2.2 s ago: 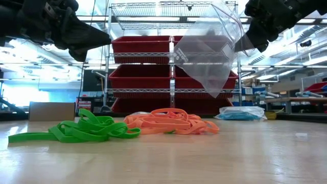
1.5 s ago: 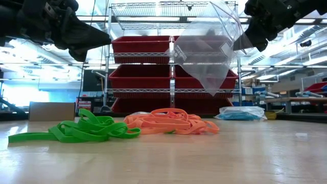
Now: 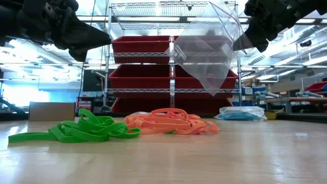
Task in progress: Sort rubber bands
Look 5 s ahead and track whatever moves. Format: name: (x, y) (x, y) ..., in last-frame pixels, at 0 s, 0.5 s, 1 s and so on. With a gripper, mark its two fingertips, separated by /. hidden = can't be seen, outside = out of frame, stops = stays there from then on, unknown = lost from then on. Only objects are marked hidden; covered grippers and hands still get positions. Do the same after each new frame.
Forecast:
clear plastic zip bag: (209, 48) (212, 51) (216, 53) (219, 55) (219, 55) (219, 55) (218, 55) (217, 54) (217, 53) (212, 58) (205, 67)
robot's left gripper: (110, 40)/(108, 36) (110, 40)/(108, 36) (110, 40)/(108, 36) (110, 40)/(108, 36) (111, 33)/(110, 29) (113, 19)/(113, 14) (114, 26)/(113, 20) (97, 94)/(92, 92) (89, 135)/(80, 139) (87, 125)/(87, 125) outside
robot's right gripper: (232, 49)/(232, 49) (232, 49)/(232, 49) (239, 54)/(239, 54) (242, 56)/(242, 56) (241, 57)/(241, 57) (240, 57)/(240, 57) (240, 57)/(240, 57) (239, 56)/(239, 56) (239, 54)/(239, 54) (239, 53)/(239, 53) (228, 65)/(228, 65)

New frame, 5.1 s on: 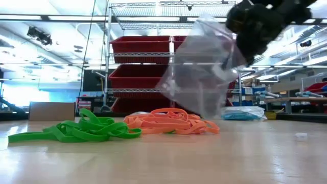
clear plastic zip bag: (202, 66) (190, 58) (181, 52) (181, 52) (190, 51) (212, 49) (235, 52) (244, 61) (241, 60) (235, 57) (227, 66)
green rubber band: hidden hidden (187, 5) (191, 11) (202, 24) (225, 48) (248, 71) (258, 79) (254, 79) (248, 78) (242, 88)
green rubber band: (62, 128) (62, 128) (62, 128) (62, 128) (62, 128) (62, 128) (62, 128) (62, 127) (62, 126) hidden (177, 7)
robot's left gripper: outside (200, 0)/(200, 0) (186, 13)/(186, 13) (183, 14)/(183, 16) outside/(189, 3) (152, 20)/(149, 16) (99, 89)/(88, 90) (65, 115)/(47, 120) (55, 136)/(45, 140) (107, 30)/(106, 30) outside
robot's right gripper: (222, 68)/(222, 68) (196, 56)/(196, 56) (203, 42)/(203, 42) (203, 39)/(203, 39) (204, 35)/(204, 35) (229, 32)/(229, 32) (247, 38)/(247, 38) (252, 41)/(252, 41) (249, 42)/(249, 42) (247, 42)/(247, 42) (240, 49)/(240, 49)

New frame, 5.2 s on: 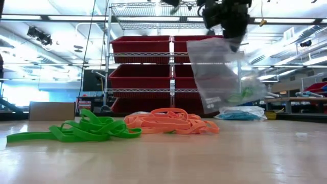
clear plastic zip bag: (223, 74) (215, 75) (214, 75) (214, 75) (220, 77) (216, 72) (214, 71) (213, 71) (212, 71) stops
green rubber band: (240, 96) (228, 97) (227, 97) (227, 98) (232, 98) (227, 96) (224, 94) (223, 94) (222, 94) (222, 94) (219, 94)
green rubber band: (177, 7) (196, 30) (202, 51) (208, 72) (220, 93) (217, 92) (213, 91) (212, 91) (211, 91) (210, 91) (208, 90)
green rubber band: (97, 120) (97, 120) (97, 120) (97, 120) (97, 120) (97, 120) (98, 121) (117, 98) (139, 39) (130, 26) (114, 102)
robot's left gripper: (179, 5)/(179, 5) (191, 25)/(191, 25) (196, 30)/(196, 30) (195, 36)/(196, 34) (163, 35)/(161, 33) (119, 80)/(115, 79) (107, 126)/(102, 127) (105, 128)/(105, 128) (141, 21)/(141, 21) (118, 36)/(118, 36) (112, 104)/(112, 104)
robot's right gripper: (233, 53)/(233, 53) (227, 55)/(227, 55) (225, 54)/(225, 54) (226, 55)/(226, 55) (231, 55)/(231, 55) (229, 52)/(229, 52) (227, 51)/(227, 51) (226, 51)/(226, 51) stops

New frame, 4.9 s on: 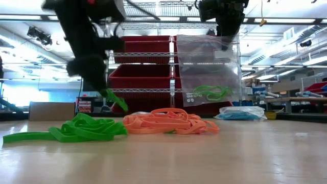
clear plastic zip bag: (210, 70) (210, 70) (208, 69) (206, 68) (205, 68) (205, 68) (205, 67) (204, 66) stops
green rubber band: (219, 94) (219, 94) (216, 93) (213, 93) stops
green rubber band: (208, 90) (208, 90) (205, 90) (202, 89) (200, 89) (200, 89) (200, 89) stops
green rubber band: (114, 99) (113, 112) (112, 120) (112, 120) (112, 121) (140, 58) (158, 18) (152, 37) (146, 56) (142, 75) (122, 111)
robot's left gripper: (106, 97)/(106, 97) (111, 102)/(111, 103) (101, 98)/(100, 100) (121, 108)/(121, 108) (124, 128)/(124, 129) (150, 84)/(150, 84) outside (161, 17)/(161, 17) (154, 44)/(154, 44) (157, 58)/(157, 58) (129, 108)/(130, 108)
robot's right gripper: (224, 51)/(224, 51) (224, 51)/(224, 51) (222, 50)/(222, 50) (220, 50)/(220, 50) (219, 50)/(219, 50) (220, 50)/(220, 50) (218, 48)/(218, 48) stops

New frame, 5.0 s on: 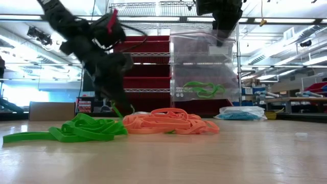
clear plastic zip bag: (203, 64) (202, 65) (197, 69) (193, 68) stops
green rubber band: (211, 92) (209, 93) (203, 98) (198, 98) (196, 97) (195, 96) (195, 96) (195, 96) (195, 96) (195, 96) (197, 98)
green rubber band: (199, 86) (197, 87) (190, 93) (185, 92) (182, 90) (181, 90) (181, 90) (182, 91) (181, 90) (181, 91) (184, 93)
green rubber band: (122, 111) (139, 91) hidden (181, 15) (182, 20) (184, 23) (185, 25) (185, 31) (184, 34) (185, 62) (187, 87)
robot's left gripper: (129, 108)/(130, 108) (148, 83)/(148, 83) outside (188, 6)/(188, 6) (190, 10)/(190, 10) (191, 14)/(191, 14) (191, 12)/(191, 12) (190, 24)/(190, 23) (189, 15)/(189, 14) (187, 27)/(188, 19) (155, 32)/(156, 29)
robot's right gripper: (219, 46)/(219, 46) (218, 47)/(218, 47) (219, 56)/(219, 56) (211, 51)/(211, 51) (209, 50)/(209, 50) (209, 50)/(209, 50) (209, 50)/(209, 50) (209, 50)/(209, 50) (208, 50)/(208, 50) (208, 50)/(208, 50) (210, 51)/(210, 51)

